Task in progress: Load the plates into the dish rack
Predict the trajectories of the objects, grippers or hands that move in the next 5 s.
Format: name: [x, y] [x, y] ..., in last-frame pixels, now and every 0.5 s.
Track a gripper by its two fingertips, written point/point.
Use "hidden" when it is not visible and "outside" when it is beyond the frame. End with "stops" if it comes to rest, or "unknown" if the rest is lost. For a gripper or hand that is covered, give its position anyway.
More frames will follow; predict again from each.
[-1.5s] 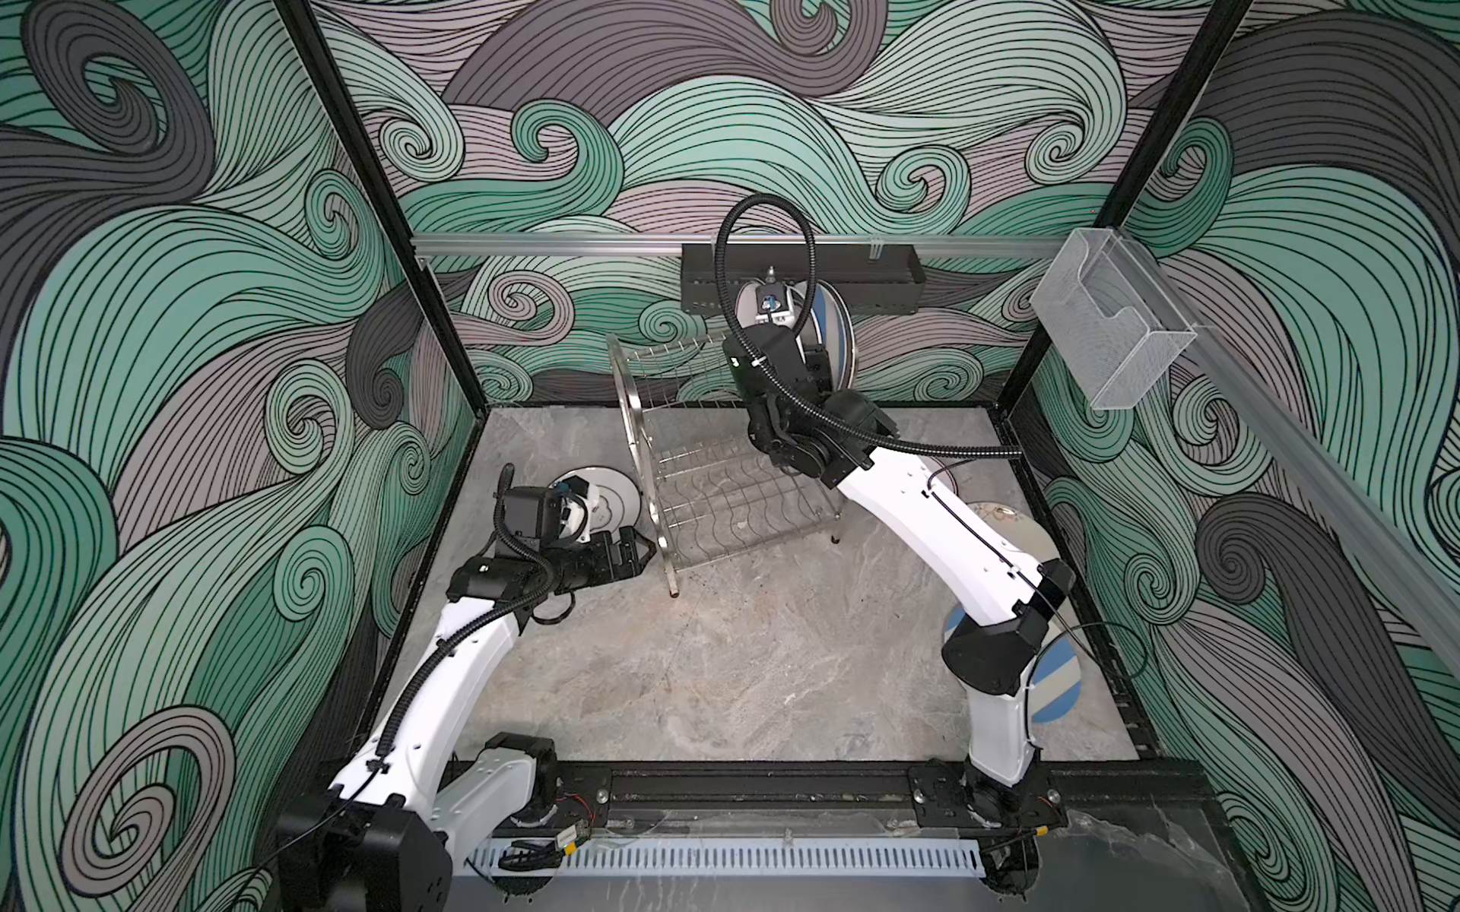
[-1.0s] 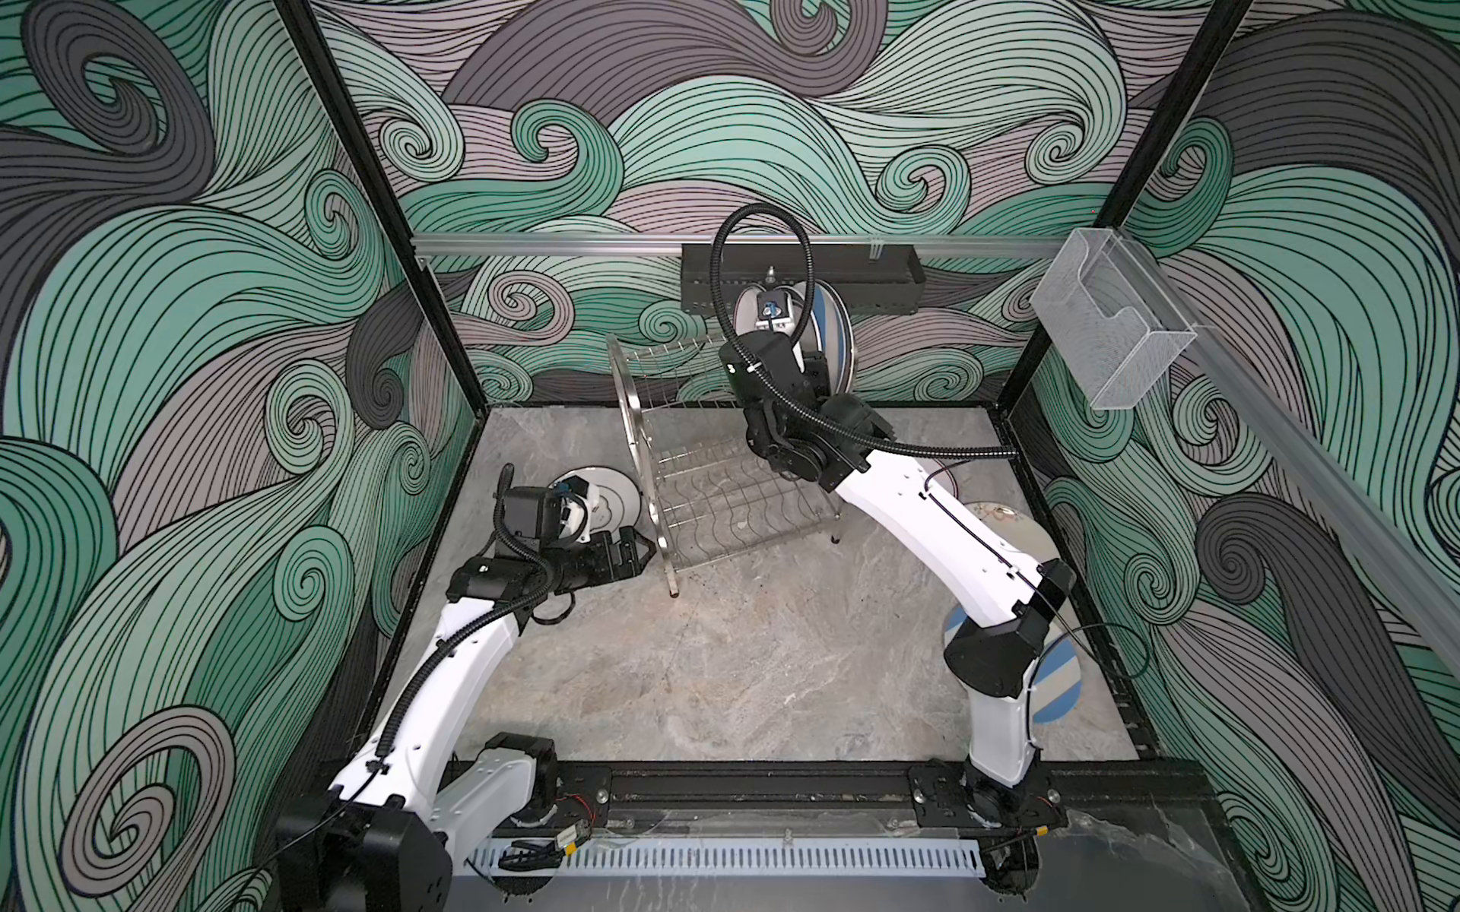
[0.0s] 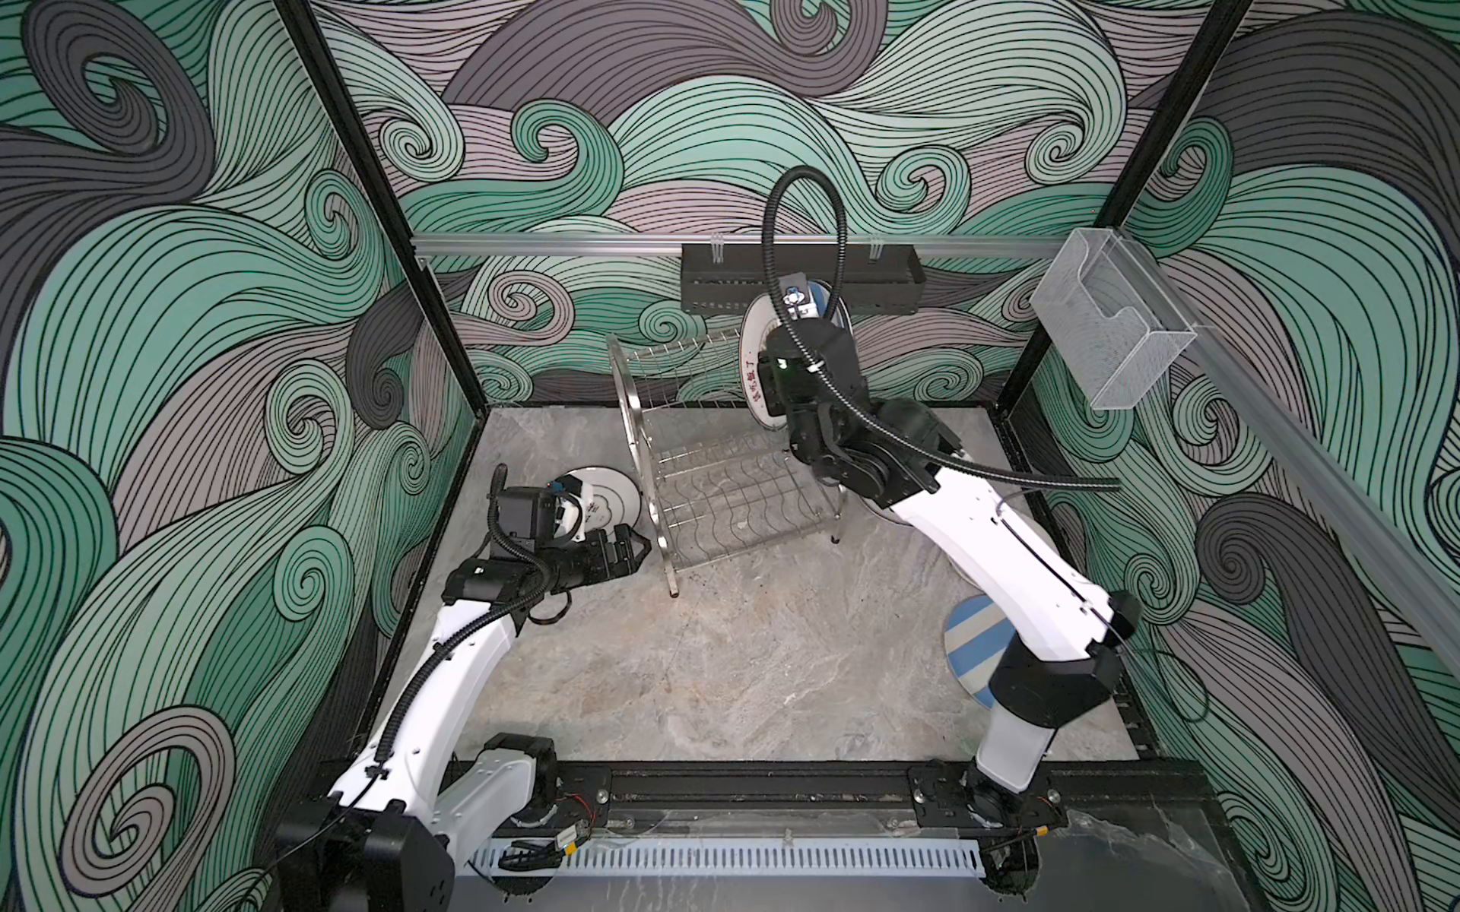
white plate with black rim and emblem: [589, 508] [589, 508] [589, 508] [589, 508] [589, 508] [586, 508] [574, 534] [562, 559] [561, 597] [584, 629] [593, 629]
robot's left gripper: [604, 555]/[650, 544] [597, 555]/[644, 543] [561, 556]/[613, 535] [552, 513]/[597, 484] [564, 503]/[605, 476] [567, 525]/[609, 499] [567, 538]/[610, 512] [573, 573]/[616, 544] [611, 603]/[655, 577] [638, 631]/[685, 606] [648, 635]/[695, 611]
robot's right gripper: [784, 345]/[827, 336] [840, 484]/[911, 457] [856, 621]/[907, 595] [870, 625]/[920, 601] [863, 632]/[912, 609] [873, 618]/[926, 605] [879, 610]/[931, 600] [870, 613]/[919, 603] [867, 612]/[913, 605] [860, 612]/[904, 607] [833, 614]/[862, 614]

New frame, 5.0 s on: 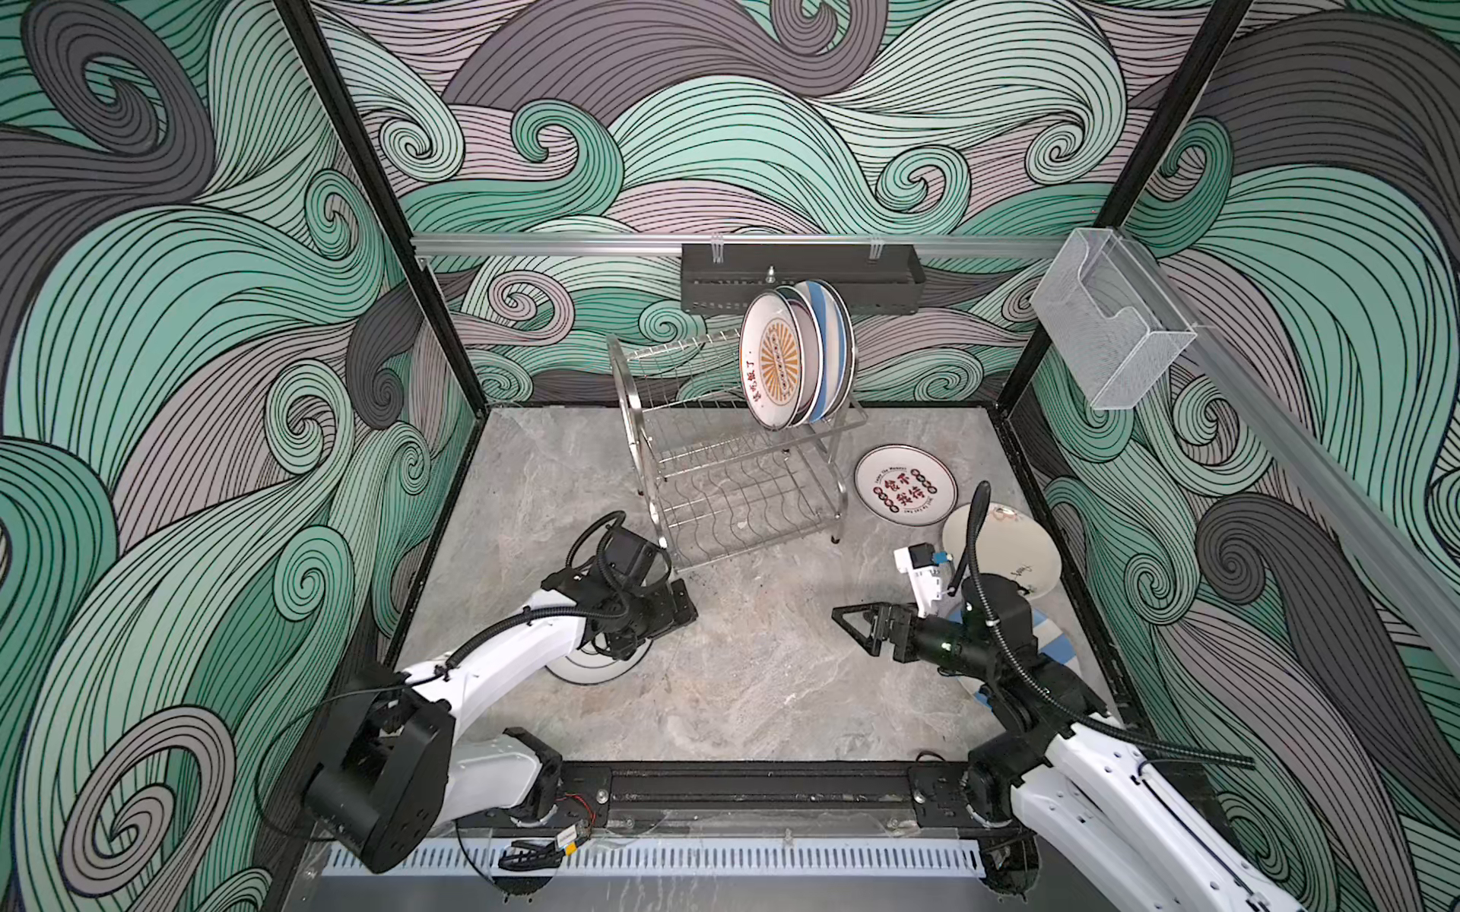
white plate with black rim and emblem: [593, 629] [594, 628] [595, 626] [599, 627] [615, 640] [627, 650] [635, 652] [638, 652] [640, 652] [650, 659] [730, 625]
robot's left gripper: [648, 635]/[695, 611] [545, 584]/[596, 555] [552, 548]/[598, 523] [562, 566]/[607, 542] [570, 600]/[613, 570] [576, 613]/[617, 582] [586, 616]/[624, 585] [587, 620]/[626, 590] [588, 620]/[626, 590] [588, 624]/[626, 593] [583, 565]/[625, 540]
robot's right gripper: [833, 614]/[862, 614] [763, 657]/[795, 649] [757, 650]/[791, 639] [754, 665]/[791, 652] [740, 665]/[773, 656] [707, 663]/[735, 663] [685, 650]/[709, 655] [681, 648]/[701, 653] [694, 652]/[700, 654] [705, 652]/[707, 652] [768, 633]/[769, 633]

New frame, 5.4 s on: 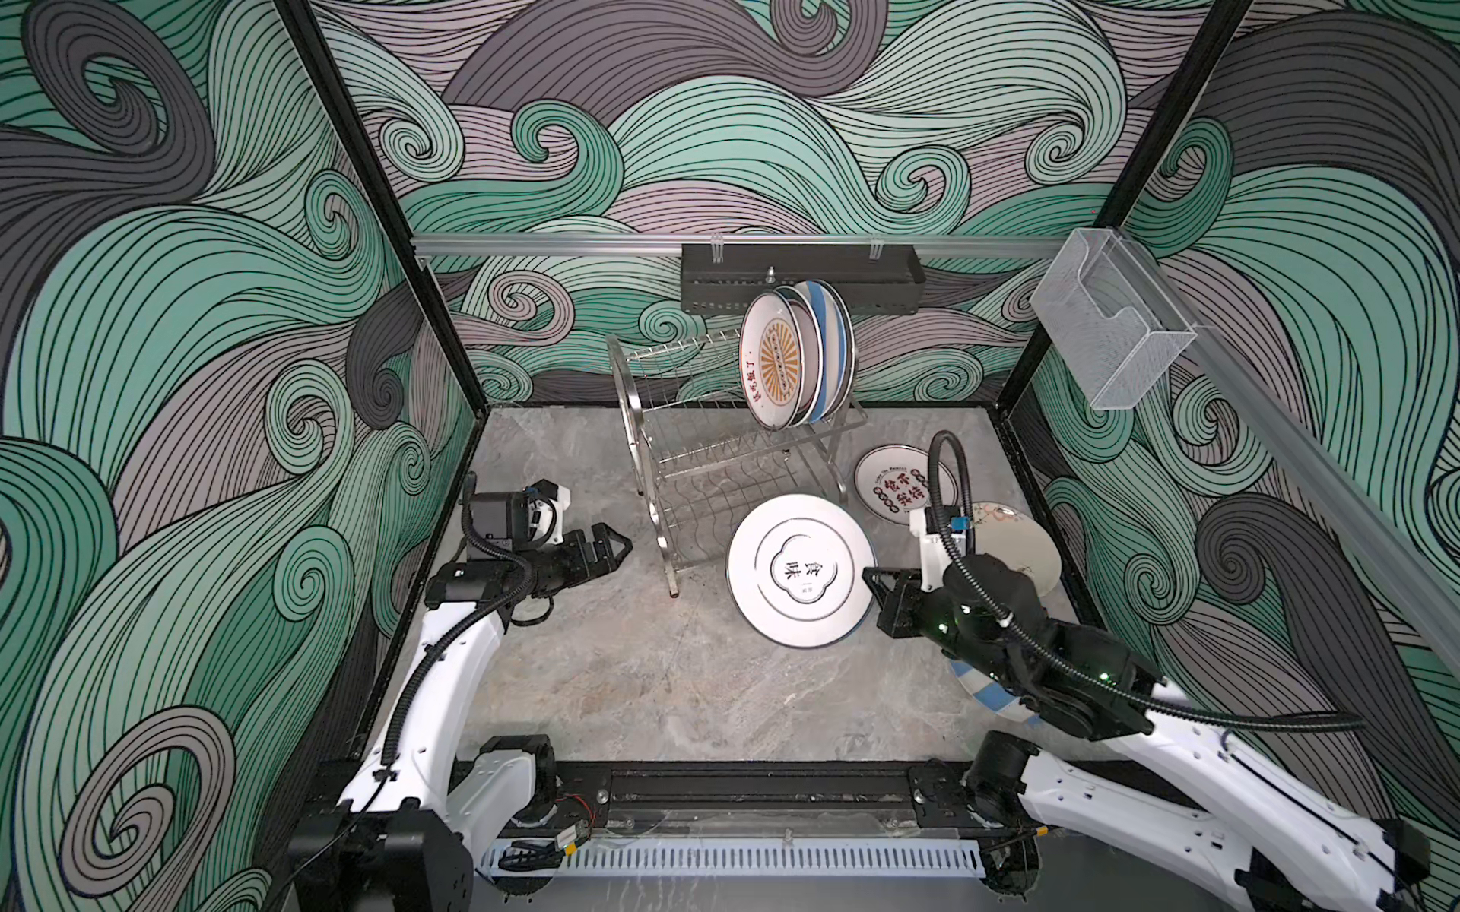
white plate with black rim and emblem: [801, 570] [787, 449] [764, 351] [759, 339] [753, 328] [749, 338] [752, 350] [755, 363] stops
robot's right gripper: [865, 572]/[867, 572] [858, 443]/[861, 443] [818, 346]/[821, 346] [806, 332]/[809, 331] [800, 332]/[803, 331] [789, 339]/[792, 339] [785, 356]/[788, 356] [781, 359]/[794, 358] [770, 359]/[800, 356] [820, 363]/[867, 355] [918, 508]/[961, 501]

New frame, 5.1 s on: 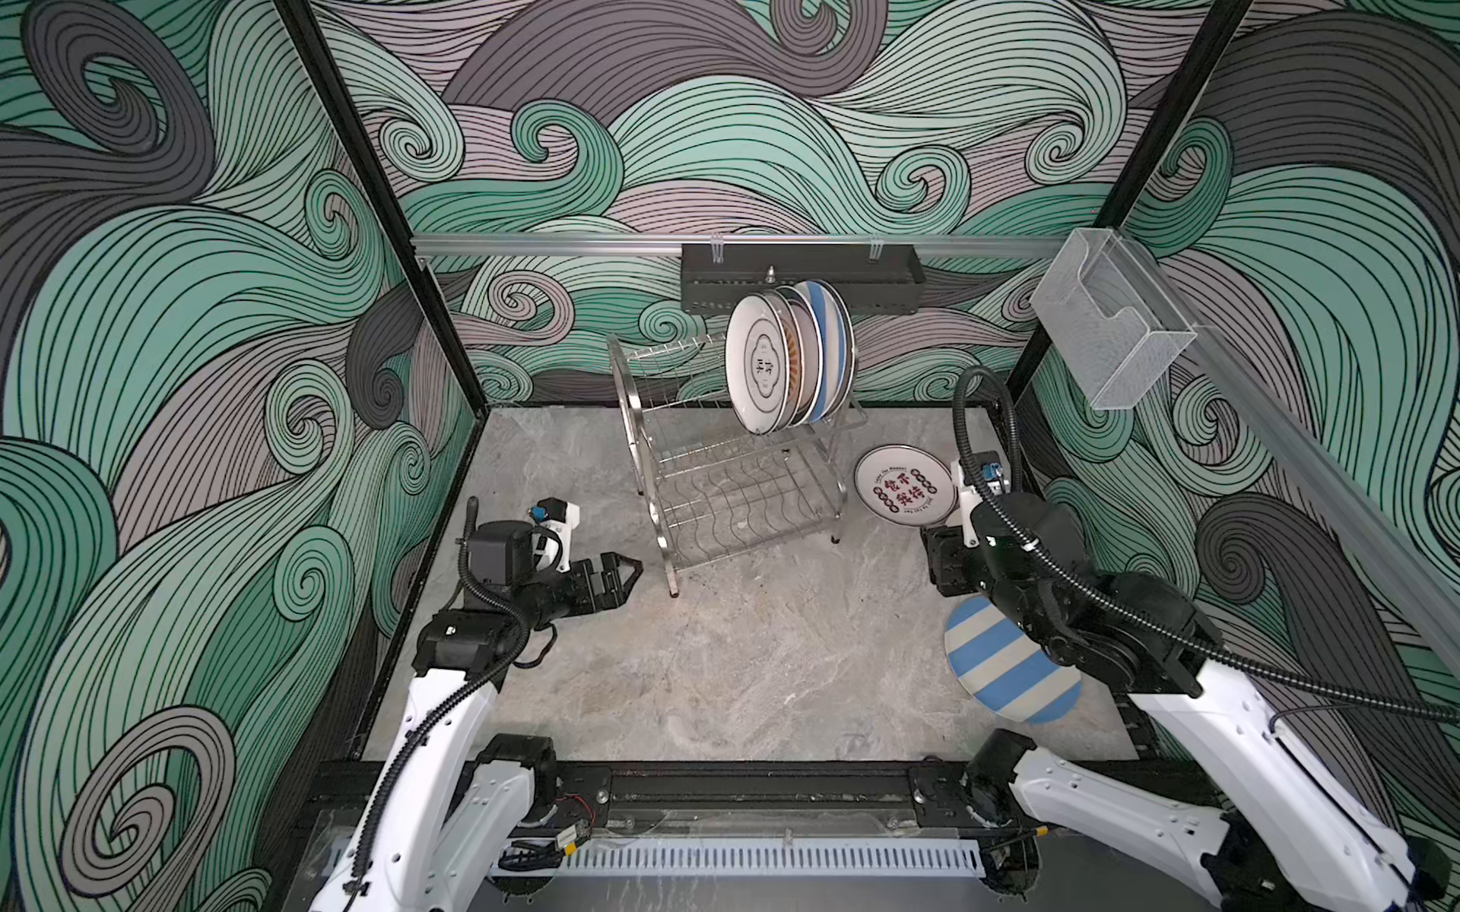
blue and white striped plate: [1013, 659] [1013, 659] [1013, 659] [1013, 659] [1013, 659] [1008, 657] [972, 649] [927, 636] [877, 632] [845, 637] [836, 637]
robot's left gripper: [597, 573]/[643, 567] [606, 570]/[650, 560] [614, 560]/[657, 547] [613, 554]/[656, 544] [613, 557]/[657, 547] [613, 560]/[656, 549] [615, 566]/[658, 554] [617, 571]/[660, 559] [632, 588]/[677, 580] [636, 595]/[682, 590] [658, 618]/[704, 618]
robot's right gripper: [922, 529]/[964, 523] [918, 576]/[986, 579] [912, 605]/[974, 620] [901, 604]/[959, 622] [904, 612]/[962, 633] [892, 611]/[946, 637] [864, 610]/[911, 636] [820, 612]/[863, 630] [778, 626]/[819, 637] [736, 635]/[775, 642] [864, 607]/[913, 627]

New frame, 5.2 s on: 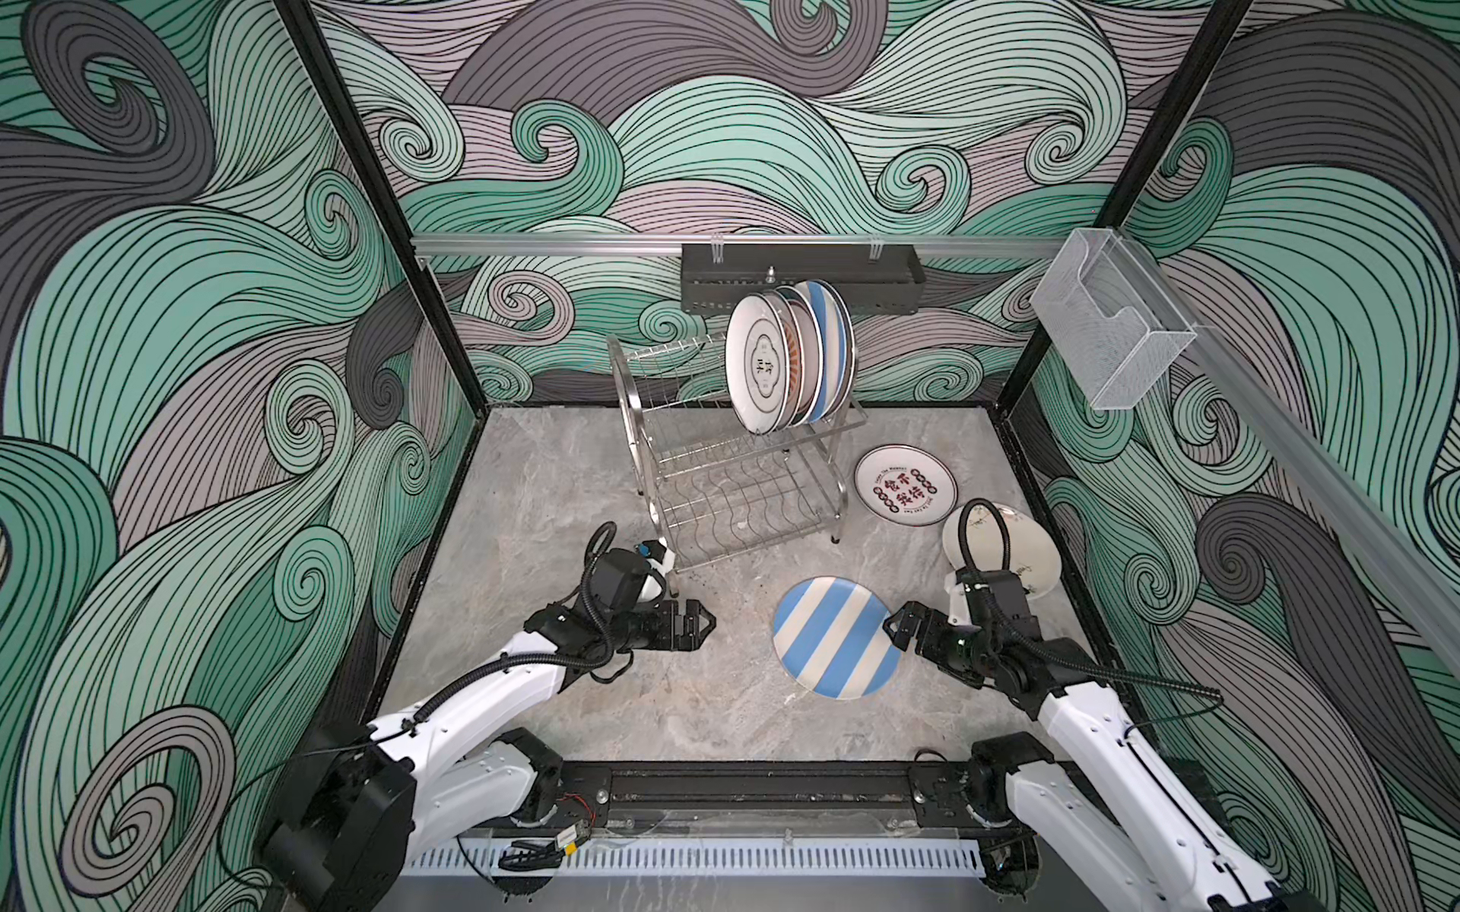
blue and white striped plate: [835, 636] [835, 636] [837, 636] [835, 635] [832, 633] [831, 628] [839, 616] [858, 581] [852, 508] [796, 419] [751, 359]
robot's left gripper: [670, 620]/[715, 621] [706, 619]/[752, 627] [745, 621]/[792, 635] [764, 617]/[810, 634] [771, 616]/[816, 633] [774, 619]/[819, 636] [778, 619]/[822, 636] [743, 593]/[791, 608] [630, 559]/[679, 560] [603, 568]/[651, 561] [595, 568]/[642, 559]
robot's right gripper: [885, 626]/[934, 653] [871, 633]/[910, 663] [872, 631]/[904, 656] [869, 627]/[900, 650] [860, 619]/[883, 639] [871, 614]/[876, 620] [880, 608]/[881, 609] [905, 569]/[906, 570] [911, 490]/[913, 490] [830, 373]/[832, 372] [780, 302]/[783, 302]

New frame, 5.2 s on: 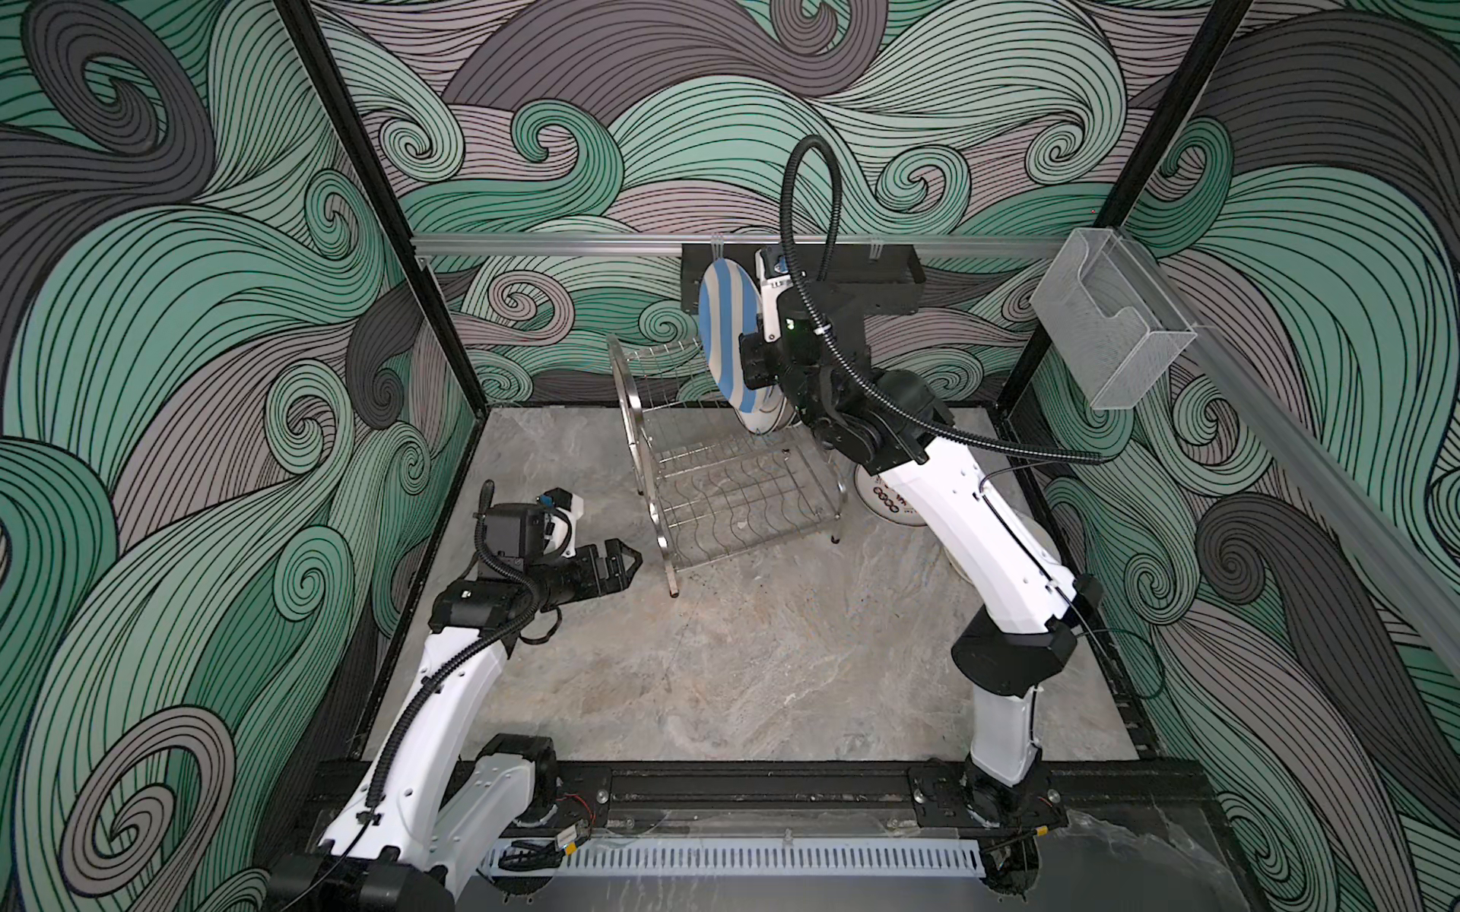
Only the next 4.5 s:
blue and white striped plate: [732, 335] [731, 340] [730, 334] [730, 342] [731, 352] [739, 363] stops
robot's left gripper: [593, 567]/[641, 557] [593, 566]/[639, 555] [595, 566]/[640, 555] [594, 566]/[639, 554] [593, 566]/[639, 554] [594, 566]/[639, 555] [595, 565]/[639, 554] [600, 560]/[643, 550] [603, 561]/[645, 551] [633, 566]/[674, 559]
robot's right gripper: [764, 317]/[767, 316] [758, 319]/[761, 318] [758, 315]/[761, 314] [755, 320]/[758, 319] [751, 332]/[754, 332] [750, 336]/[763, 334] [733, 342]/[769, 331] [777, 348]/[833, 330] [926, 470]/[986, 468] [933, 549]/[996, 560]

